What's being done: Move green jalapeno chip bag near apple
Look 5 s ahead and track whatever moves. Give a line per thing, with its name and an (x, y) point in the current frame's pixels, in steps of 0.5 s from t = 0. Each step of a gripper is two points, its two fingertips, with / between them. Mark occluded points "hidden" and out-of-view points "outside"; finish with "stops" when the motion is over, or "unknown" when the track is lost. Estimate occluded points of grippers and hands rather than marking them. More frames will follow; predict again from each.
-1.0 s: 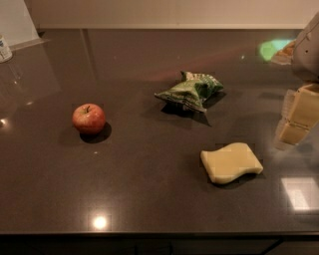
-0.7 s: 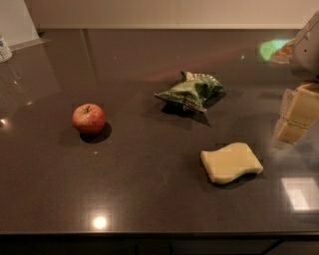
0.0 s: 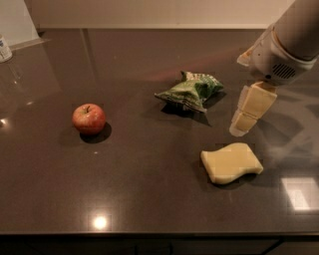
green jalapeno chip bag: (190, 91) (190, 91) (190, 91) (190, 91) (190, 91) (190, 91) (190, 89) (177, 91) (164, 93) (147, 104) (134, 110)
robot gripper: (236, 133)/(239, 61) (214, 121)/(227, 60) (199, 113)/(218, 64) (190, 112)/(210, 67) (184, 112)/(204, 70) (184, 105)/(196, 77) (184, 96)/(187, 86) (172, 93)/(174, 84) (161, 91)/(160, 83) (147, 102)/(145, 91) (135, 110)/(132, 97)

